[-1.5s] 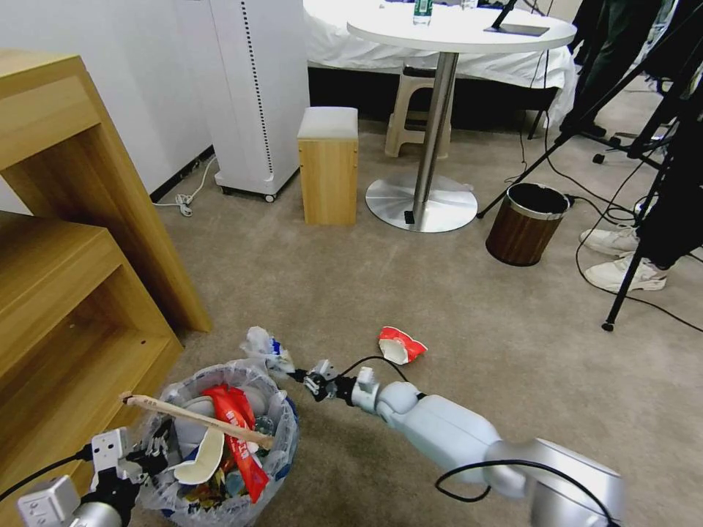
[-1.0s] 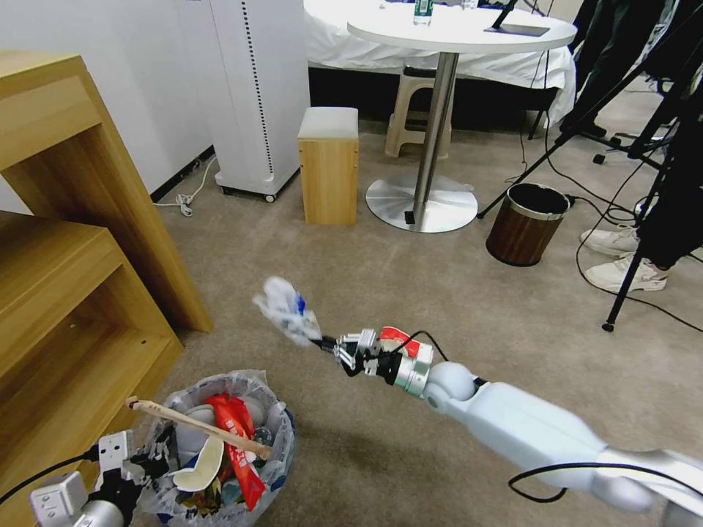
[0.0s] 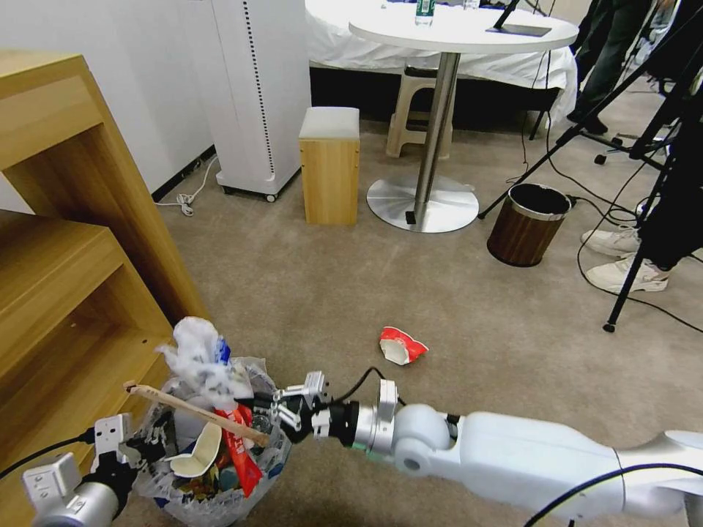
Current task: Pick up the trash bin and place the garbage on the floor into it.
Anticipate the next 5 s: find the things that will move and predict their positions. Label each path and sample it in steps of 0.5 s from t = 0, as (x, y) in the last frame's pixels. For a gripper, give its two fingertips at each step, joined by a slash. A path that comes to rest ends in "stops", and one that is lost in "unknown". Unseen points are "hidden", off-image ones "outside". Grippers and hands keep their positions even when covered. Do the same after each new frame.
crumpled white and blue plastic bag: (205, 363) (218, 378) (230, 393) (229, 402) (230, 394) (233, 400) (237, 408) (240, 406) (244, 401) (249, 396) (253, 400)
robot's left gripper: (169, 417)/(169, 416) (169, 417)/(169, 417) (172, 416)/(172, 416) (171, 416)/(172, 416) (170, 416)/(171, 416) (167, 421)/(168, 421) (164, 424)/(165, 424) (164, 429)/(164, 429) (173, 421)/(173, 421) (181, 419)/(181, 418) (183, 421)/(184, 420)
robot's right gripper: (239, 397)/(239, 397) (258, 419)/(258, 419) (258, 426)/(258, 426) (252, 436)/(252, 436) (261, 423)/(248, 440) (262, 433)/(231, 478) (259, 438)/(227, 487) (258, 425)/(225, 474) (254, 409)/(219, 448) (253, 393)/(217, 422) (251, 395)/(213, 417)

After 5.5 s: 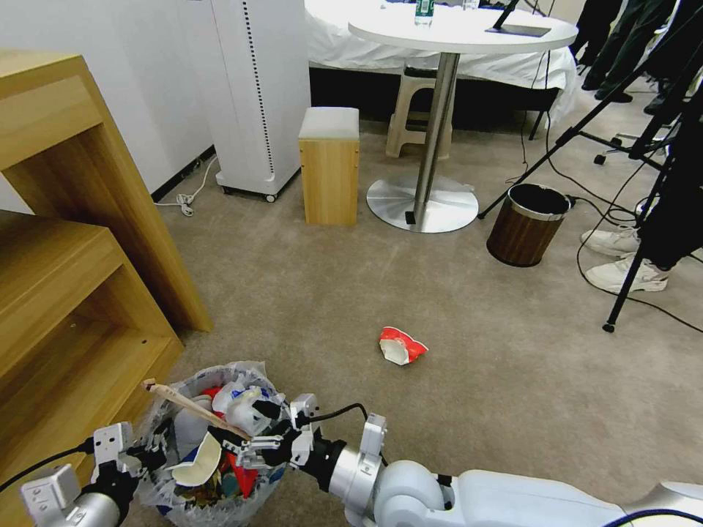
blue trash bin with plastic liner: (214, 447) (216, 445) (218, 444) (219, 441) (226, 439) (233, 436) (231, 436) stops
crumpled white and blue plastic bag: (244, 407) (248, 411) (248, 409) (248, 407) (256, 405) (265, 404) (263, 404) (258, 403) stops
crushed red paper cup: (402, 346) (402, 346) (402, 346) (402, 346) (402, 346) (402, 346) (399, 345) (384, 344) (373, 343) (365, 344) (364, 349)
robot's left gripper: (169, 423)/(170, 423) (173, 419)/(174, 419) (173, 418)/(174, 418) (169, 420)/(169, 420) (177, 416)/(177, 416) (186, 402)/(187, 402) (183, 401)/(183, 401) stops
robot's right gripper: (253, 403)/(214, 430) (277, 420)/(240, 453) (289, 427)/(253, 462) (315, 396)/(282, 426) (392, 299)/(355, 309) (482, 289)/(440, 286) (509, 286)/(465, 283) (507, 284)/(463, 282) (506, 282)/(462, 279) (513, 278)/(468, 274) (517, 271)/(472, 268)

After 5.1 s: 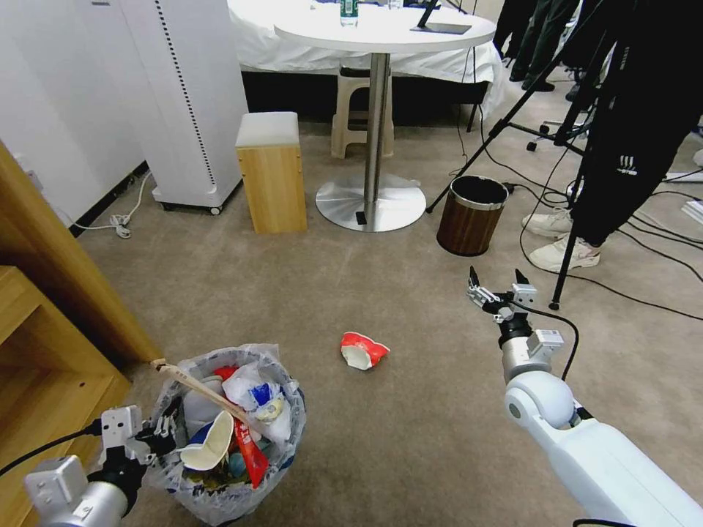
crushed red paper cup: (364, 350) (364, 361) (365, 372) (367, 381) stops
robot's right gripper: (517, 271)/(472, 268) (510, 274)/(466, 272) (508, 273)/(463, 272) (501, 277)/(457, 277) (481, 280)/(439, 287) (458, 304)/(421, 322) (434, 322)/(405, 347) (405, 345)/(384, 377) (383, 364)/(368, 398) (355, 376)/(340, 410) (371, 379)/(357, 407)

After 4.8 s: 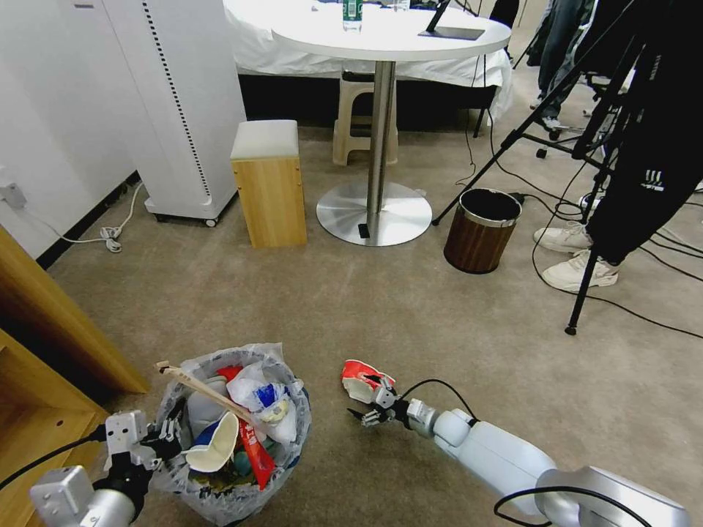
blue trash bin with plastic liner: (232, 433) (232, 436) (232, 439) (229, 441) (227, 443) (224, 442) (223, 440) (224, 438) (223, 439) (221, 440) (216, 445)
crumpled white and blue plastic bag: (261, 401) (263, 405) (263, 408) (261, 411) (259, 413) (256, 412) (255, 408) (255, 405) (256, 405) (254, 408) (249, 415)
crushed red paper cup: (367, 381) (366, 382) (349, 372) (309, 345) (269, 317) (216, 362) (189, 419) (205, 450) (214, 452) (214, 460) (209, 471)
robot's left gripper: (183, 403)/(183, 403) (183, 404)/(184, 404) (190, 407)/(190, 407) (188, 408)/(188, 408) (180, 415)/(180, 415) (177, 413)/(177, 413) (175, 411)/(175, 411) (175, 410)/(176, 409) (174, 411)/(174, 411) (174, 416)/(175, 416) (171, 419)/(172, 418)
robot's right gripper: (367, 376)/(351, 409) (369, 384)/(360, 401) (376, 390)/(376, 390) (364, 367)/(364, 368) (315, 322)/(315, 322) (229, 366)/(229, 366) (217, 419)/(216, 419) (233, 450)/(233, 450) (243, 441)/(237, 461) (259, 375)/(236, 428) (297, 294)/(268, 343)

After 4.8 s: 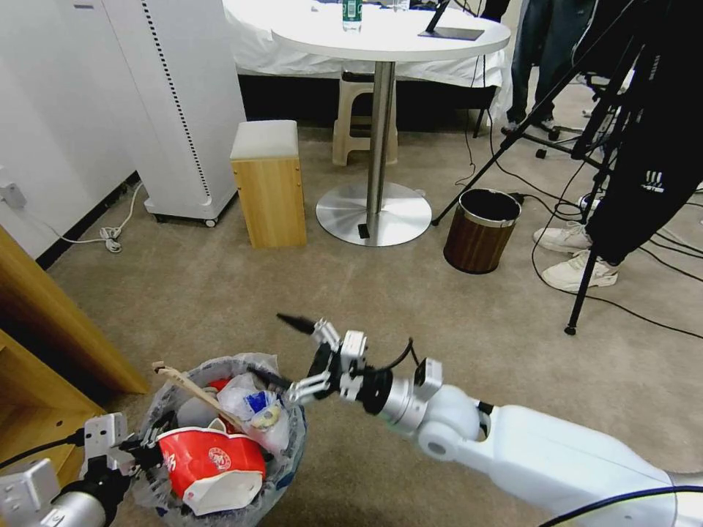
blue trash bin with plastic liner: (220, 441) (211, 450) (203, 459) (198, 459) (194, 458) (189, 460) stops
crumpled white and blue plastic bag: (253, 411) (243, 422) (233, 433) (224, 433) (215, 433) (211, 437) stops
crushed red paper cup: (213, 469) (203, 474) (192, 480) (181, 475) (171, 470) (165, 470) (168, 463) stops
robot's left gripper: (172, 416)/(172, 416) (163, 425)/(163, 425) (158, 443)/(158, 443) (151, 444)/(152, 443) (140, 444)/(154, 439) (122, 440)/(163, 427) (108, 415)/(158, 400) (99, 390)/(148, 374) (86, 363)/(140, 349) (80, 352)/(143, 341) (79, 352)/(148, 343)
robot's right gripper: (284, 314)/(255, 367) (323, 275)/(293, 320) (354, 268)/(325, 310) (361, 267)/(331, 306) (360, 271)/(330, 311) (357, 273)/(326, 313) (354, 277)/(323, 317) (361, 274)/(329, 309) (415, 243)/(376, 259) (509, 224)/(463, 226) (614, 256)/(557, 248)

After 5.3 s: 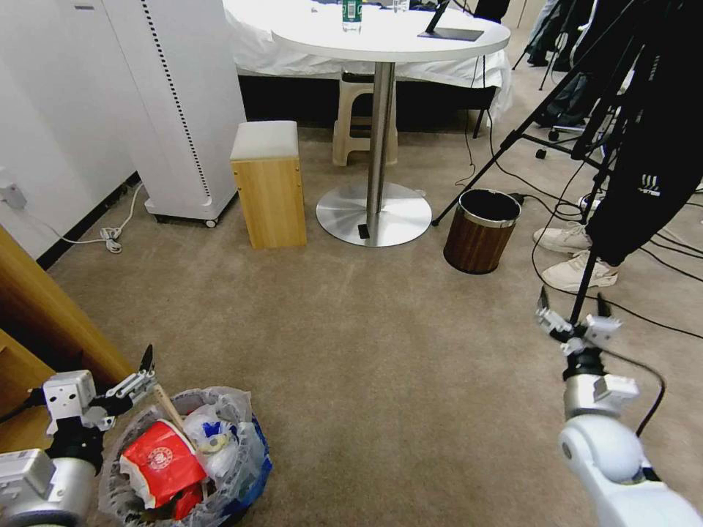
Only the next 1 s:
robot's left gripper: (84, 363)/(154, 355) (77, 374)/(150, 365) (85, 377)/(157, 372)
robot's right gripper: (591, 304)/(537, 298) (545, 323)/(498, 320) (554, 281)/(502, 279)

